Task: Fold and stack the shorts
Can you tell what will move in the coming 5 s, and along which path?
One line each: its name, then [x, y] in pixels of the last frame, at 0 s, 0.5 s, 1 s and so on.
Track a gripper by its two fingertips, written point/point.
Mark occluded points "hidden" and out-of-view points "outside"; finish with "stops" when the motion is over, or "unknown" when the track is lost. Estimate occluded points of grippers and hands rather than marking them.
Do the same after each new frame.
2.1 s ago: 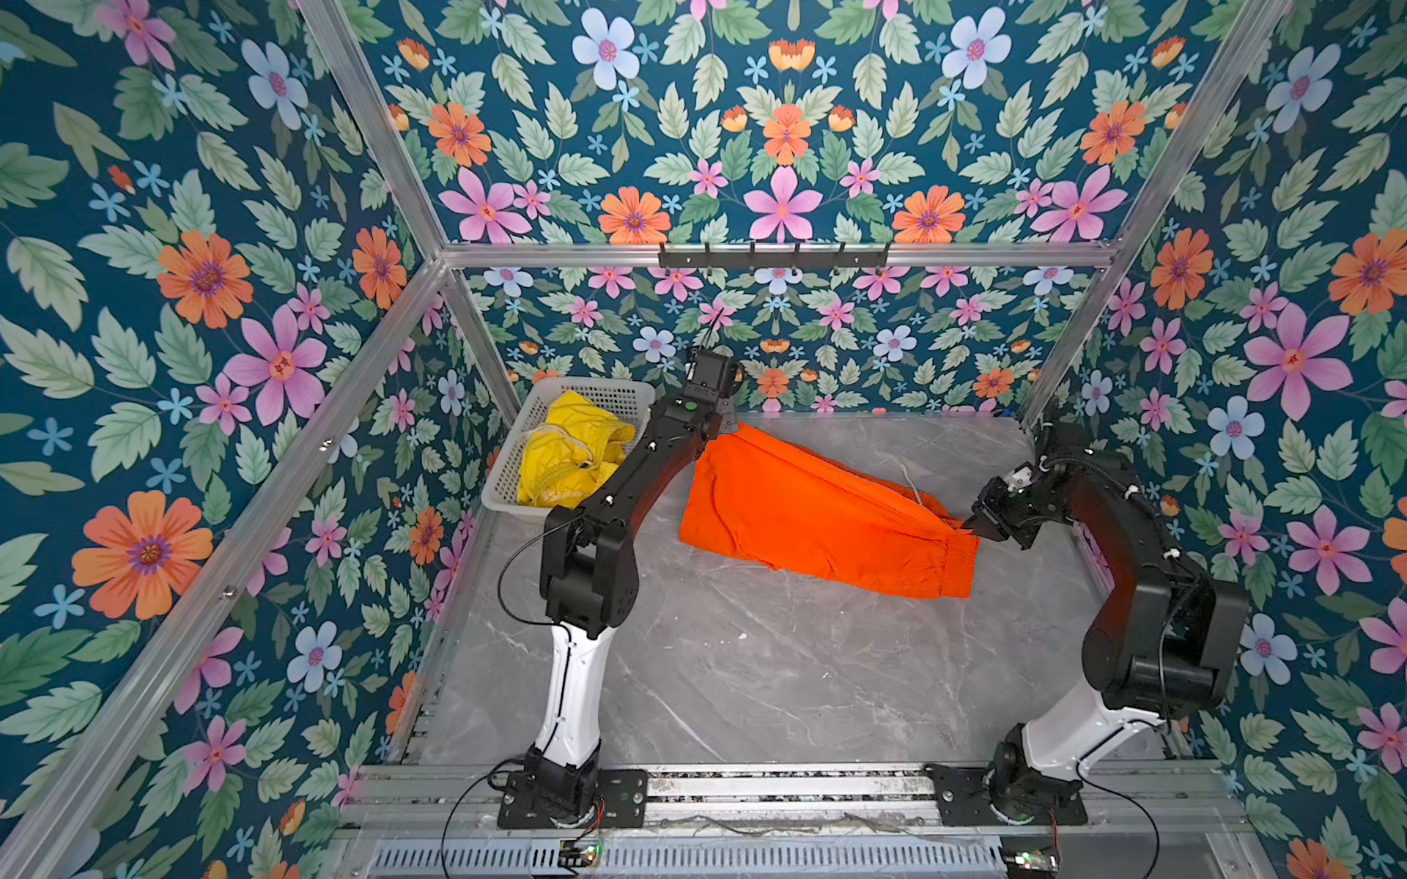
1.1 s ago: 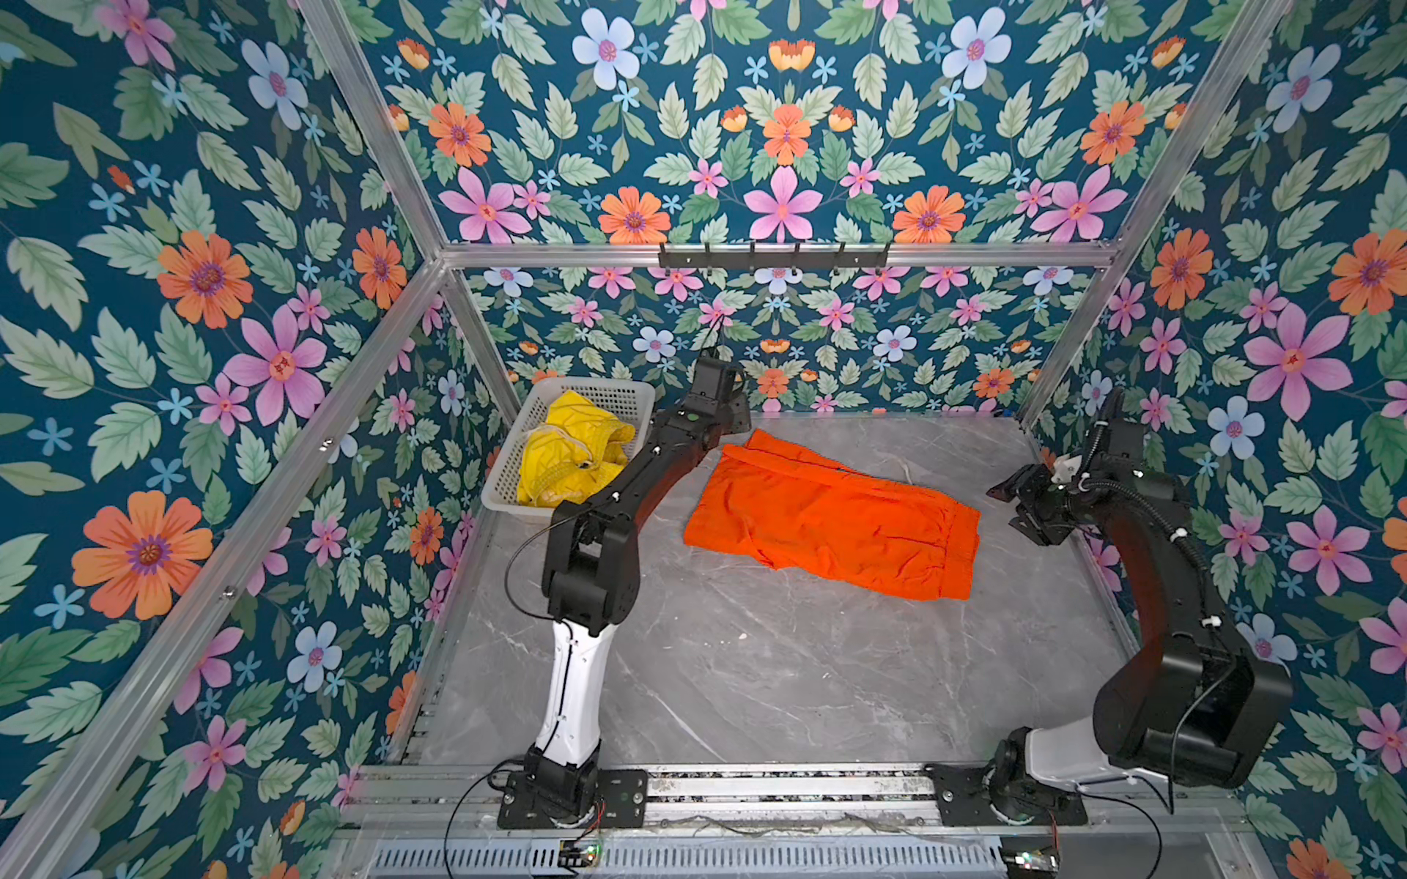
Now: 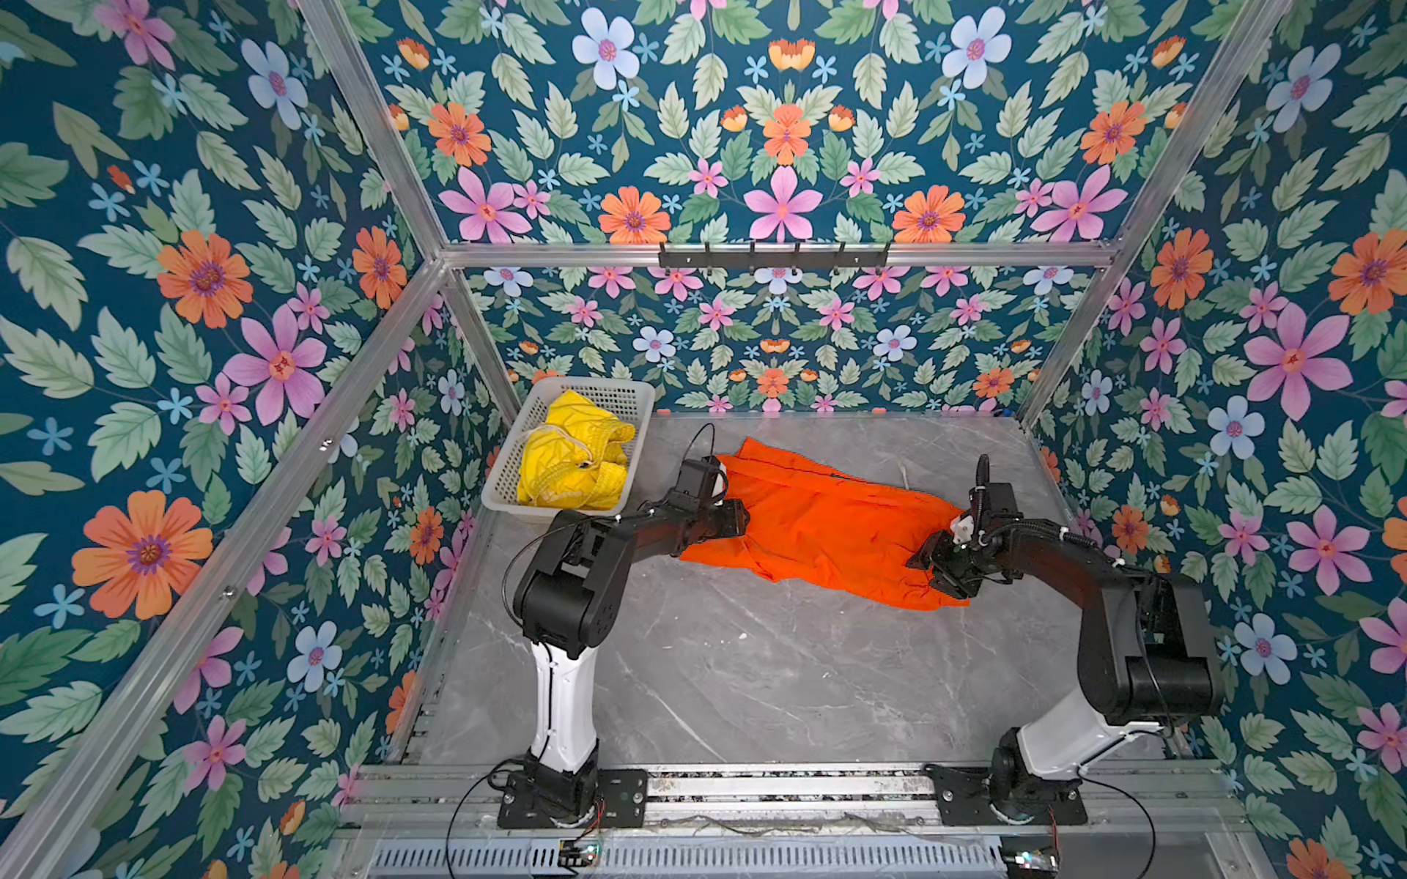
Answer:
orange shorts: [818, 525] [796, 552] stops
robot's left gripper: [724, 522]/[746, 519] [689, 558]/[713, 554] [700, 529]/[724, 526] [699, 549]/[722, 546] [699, 548]/[722, 546] [697, 549]/[720, 547] [696, 550]/[719, 548] [727, 517]/[751, 522] [882, 540]/[896, 570] [919, 579]/[924, 616] [919, 601]/[921, 612]
robot's right gripper: [908, 562]/[928, 578] [886, 568]/[909, 581] [884, 523]/[906, 534] [881, 542]/[902, 554] [919, 524]/[938, 539] [855, 525]/[876, 535] [883, 544]/[902, 557] [943, 534]/[962, 550] [978, 554]/[991, 578] [972, 562]/[983, 586] [967, 569]/[978, 594]

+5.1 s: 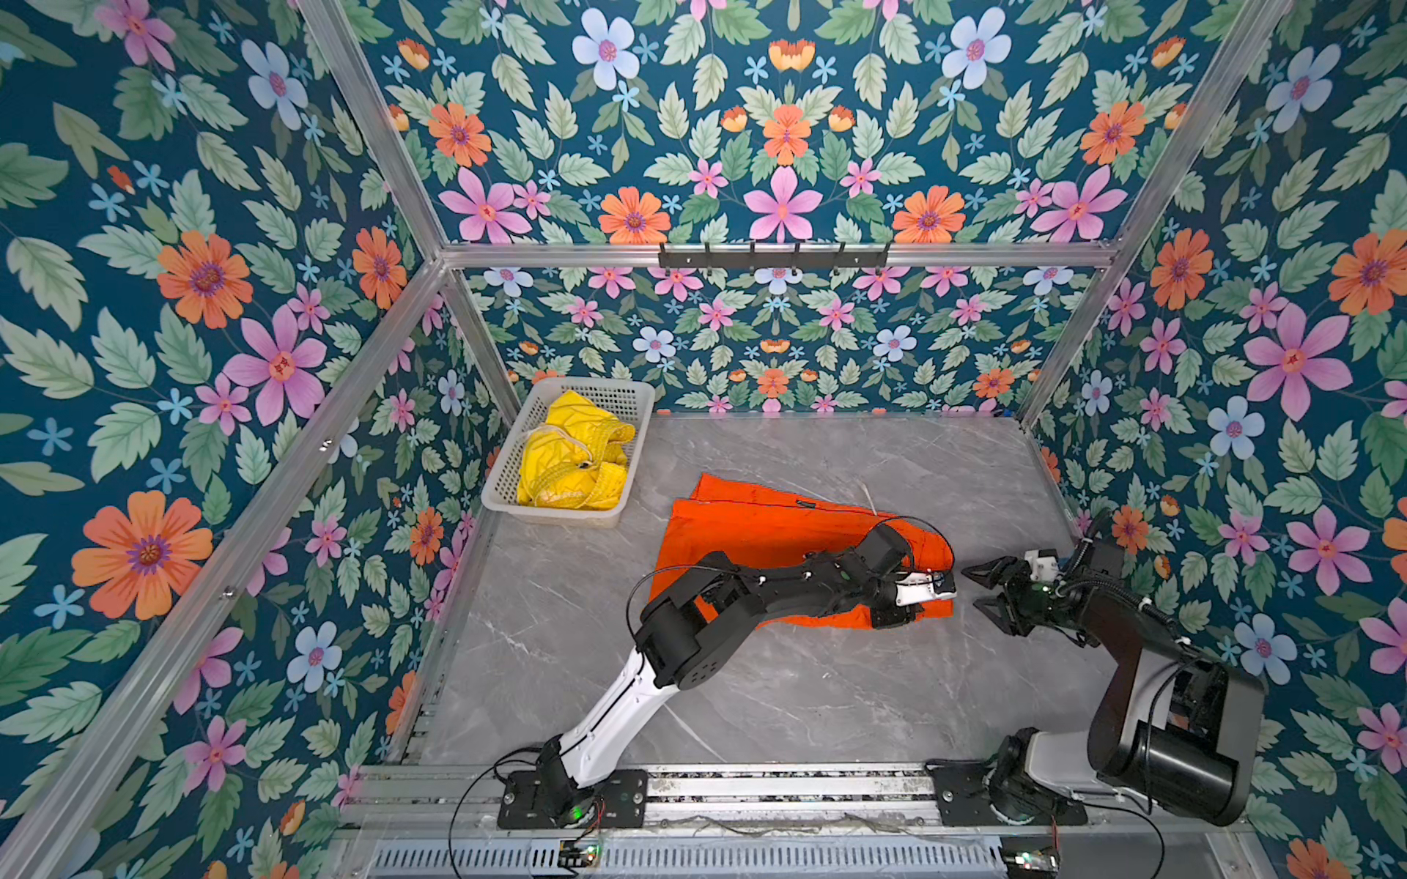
orange shorts: [796, 556] [809, 558] [823, 561] [851, 564] [864, 566] [867, 568] [870, 569] [873, 569] [873, 569] [871, 565] [869, 556]
robot's left gripper: [920, 603]/[921, 608] [922, 599]/[922, 601] [927, 593]/[930, 607] [846, 517]/[866, 530] [750, 509]/[772, 515] [755, 503]/[764, 528] [752, 504]/[752, 529] [748, 515]/[745, 538] [754, 496]/[755, 511] [762, 484]/[762, 485] [778, 446]/[778, 446]
robot's right gripper: [966, 570]/[976, 596] [953, 570]/[962, 603] [936, 563]/[939, 576] [980, 529]/[983, 532] [991, 537]/[994, 540] [999, 560]/[1010, 572] [1007, 518]/[1036, 537] [924, 540]/[948, 554] [919, 549]/[943, 564] [921, 551]/[944, 565] [929, 559]/[952, 574]

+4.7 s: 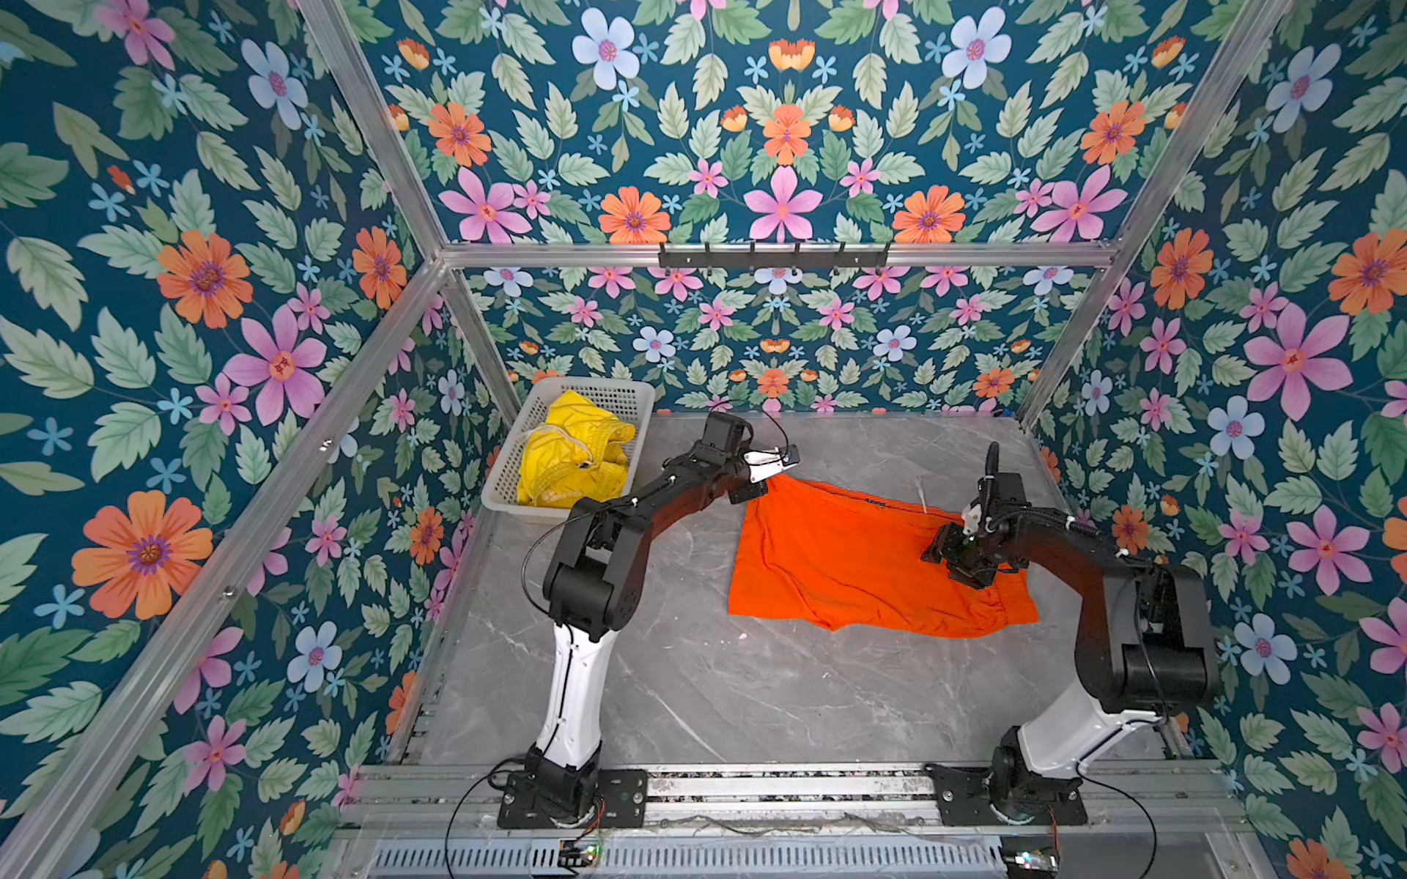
orange shorts: [871, 563] [868, 552] [868, 552] [868, 552] [868, 552] [875, 547] [872, 545] [871, 543] [871, 535] [862, 537] [835, 562]
robot's left gripper: [765, 471]/[766, 472] [774, 451]/[775, 451] [749, 436]/[769, 454] [780, 493]/[797, 498] [772, 523]/[790, 526] [771, 524]/[788, 527] [767, 526]/[785, 529] [767, 527]/[785, 530] [764, 530]/[782, 533] [758, 535]/[777, 538] [734, 556]/[754, 560]
robot's right gripper: [925, 555]/[949, 569] [929, 558]/[952, 573] [928, 512]/[951, 526] [882, 489]/[903, 502] [874, 503]/[895, 516] [924, 492]/[945, 506] [945, 473]/[966, 487] [915, 503]/[935, 517] [948, 452]/[967, 466] [945, 515]/[964, 532] [906, 552]/[927, 567]

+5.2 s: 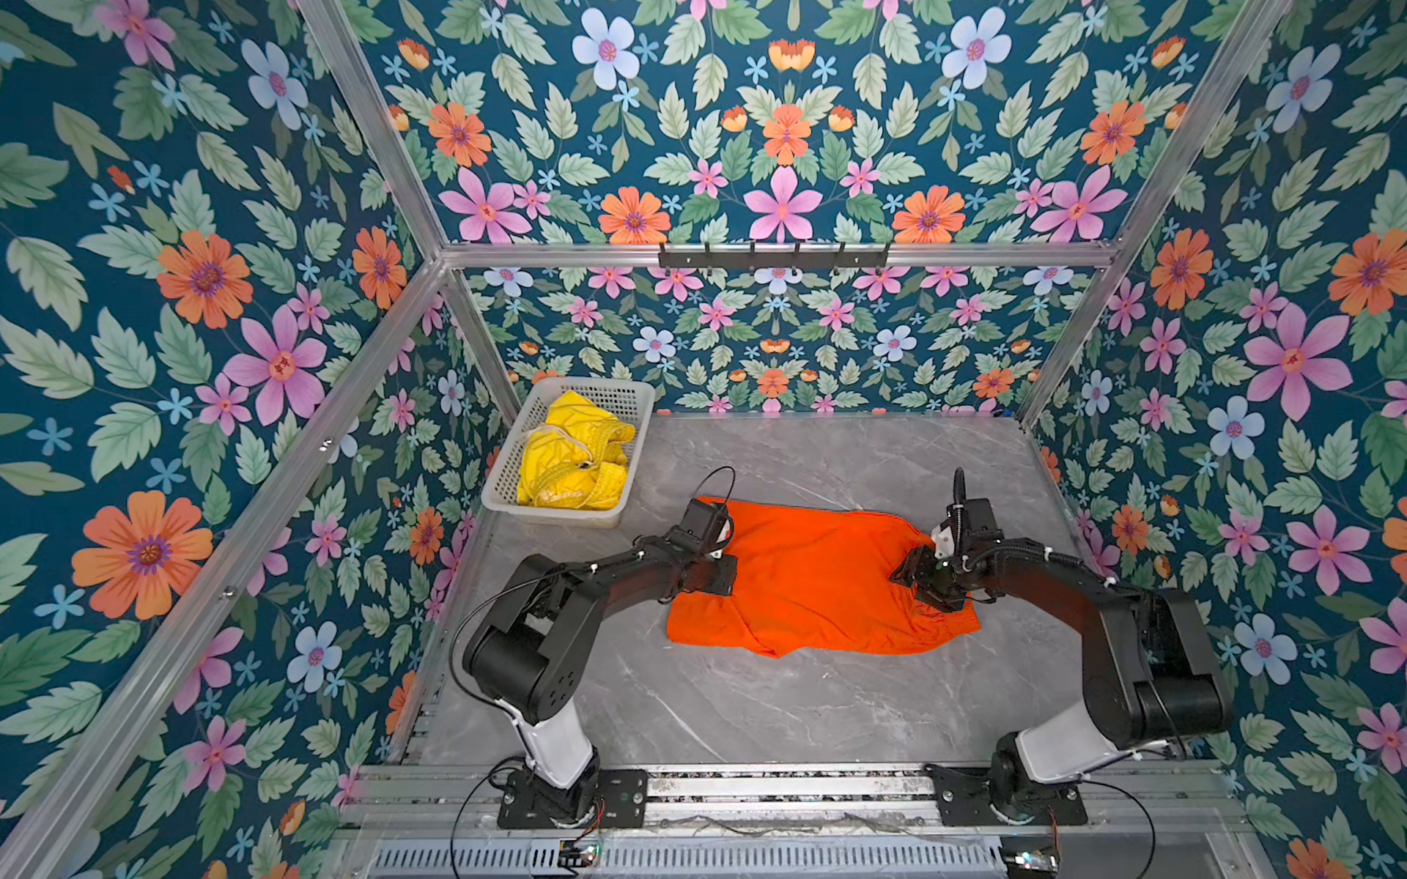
orange shorts: [818, 578] [818, 580] [818, 580] [818, 580] [818, 580] [821, 581] [834, 584] [876, 576] [889, 571] [885, 567] [867, 567]
robot's left gripper: [712, 573]/[734, 577] [769, 536]/[795, 553] [914, 587]/[927, 618] [940, 620]/[947, 652] [940, 628]/[941, 633] [945, 617]/[947, 623] [914, 556]/[932, 584] [789, 544]/[814, 552] [736, 572]/[760, 569] [749, 582]/[770, 577] [768, 580]/[778, 578]
robot's right gripper: [894, 574]/[916, 589] [952, 542]/[974, 560] [1005, 567]/[1015, 593] [999, 573]/[1007, 600] [963, 574]/[975, 610] [944, 573]/[954, 607] [965, 567]/[967, 573] [1001, 528]/[1006, 532] [990, 504]/[996, 506] [961, 495]/[968, 497] [921, 496]/[928, 496]

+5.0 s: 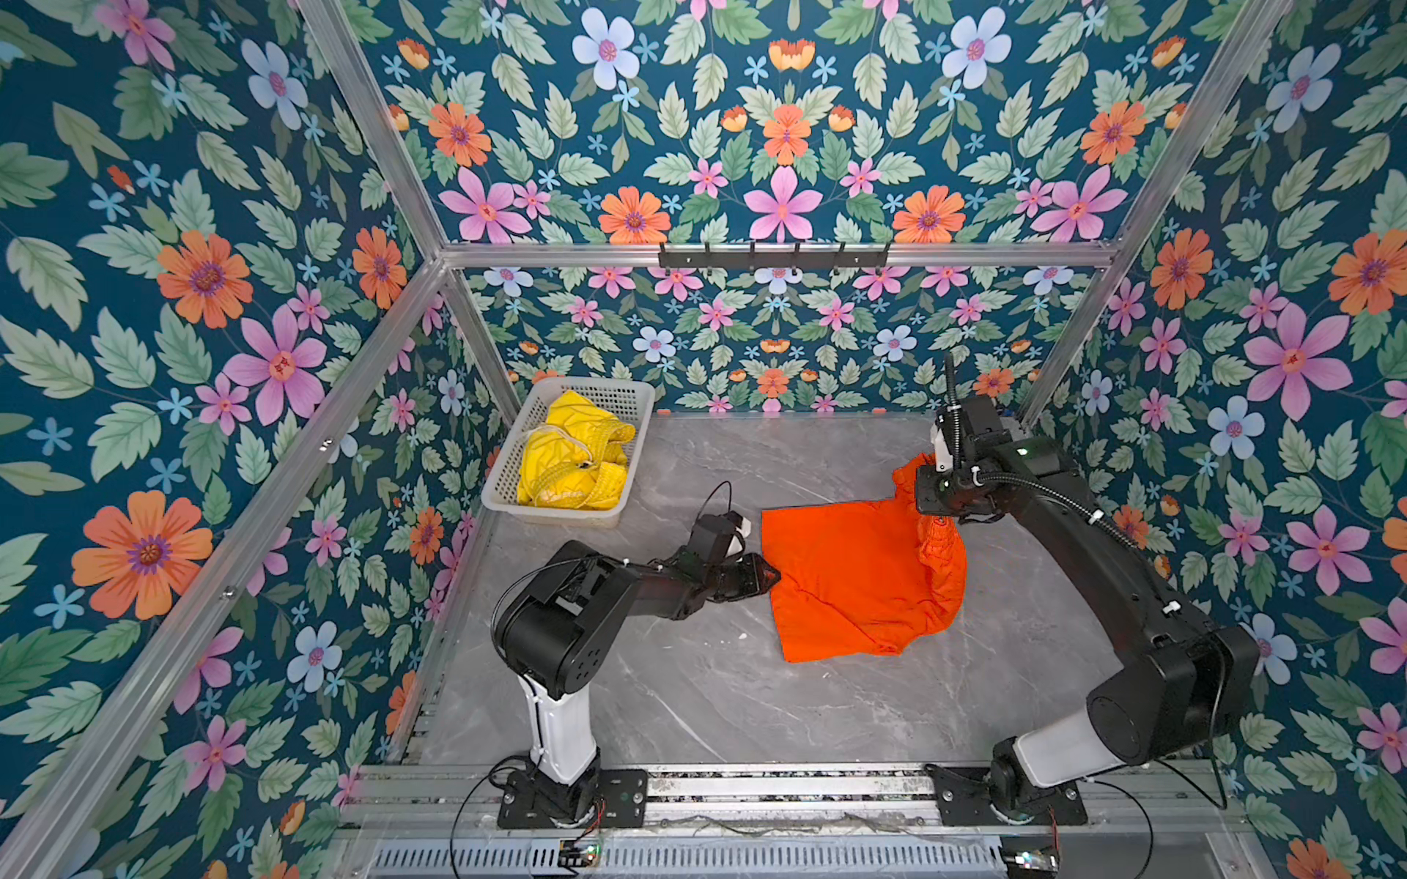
orange shorts: [868, 567] [855, 574] [846, 581] [846, 582] [846, 582] [847, 581] [848, 577] [849, 574] [895, 549] [928, 497] [946, 476]
robot's left gripper: [767, 581]/[778, 577] [775, 578]/[781, 576] [776, 576]/[783, 574] [752, 572]/[771, 567] [774, 563]/[789, 560] [778, 574]/[789, 572] [734, 550]/[753, 546] [713, 556]/[733, 551] [706, 555]/[726, 550] [700, 548]/[720, 543] [695, 537]/[716, 531]
robot's right gripper: [923, 496]/[930, 496] [864, 503]/[870, 502] [815, 537]/[822, 534] [782, 544]/[811, 540] [815, 543]/[842, 545] [795, 556]/[823, 555] [779, 568]/[810, 563] [782, 588]/[806, 583] [842, 553]/[853, 553] [889, 497]/[898, 496] [905, 477]/[914, 476]

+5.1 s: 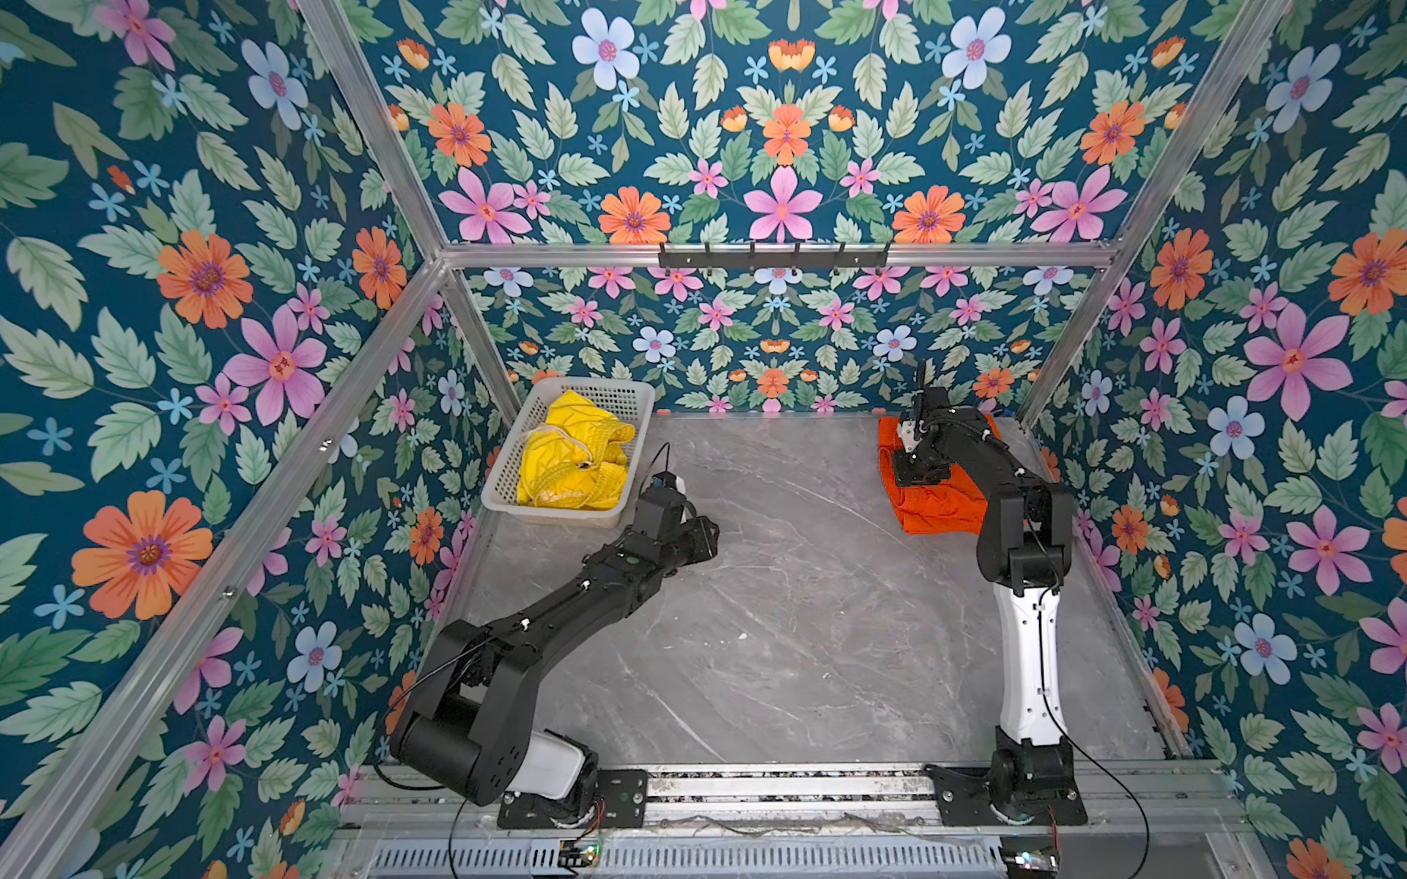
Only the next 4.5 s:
yellow shorts: [572, 455] [572, 456] [573, 457] [574, 453] [580, 440] [675, 382] [737, 477] [774, 545] stops
robot's left gripper: [695, 535]/[716, 529] [644, 474]/[674, 468] [572, 457]/[603, 449] [598, 472]/[618, 466] [596, 407]/[599, 407] [697, 338]/[699, 338] [778, 435]/[780, 436] [784, 489]/[808, 496] [777, 532]/[801, 542] [760, 573]/[784, 581]
robot's right gripper: [903, 477]/[916, 475] [883, 431]/[913, 427] [822, 500]/[852, 495] [824, 524]/[854, 520] [825, 513]/[854, 511] [826, 489]/[855, 486] [836, 504]/[866, 502] [855, 550]/[886, 552] [851, 591]/[876, 603] [839, 572]/[853, 579]

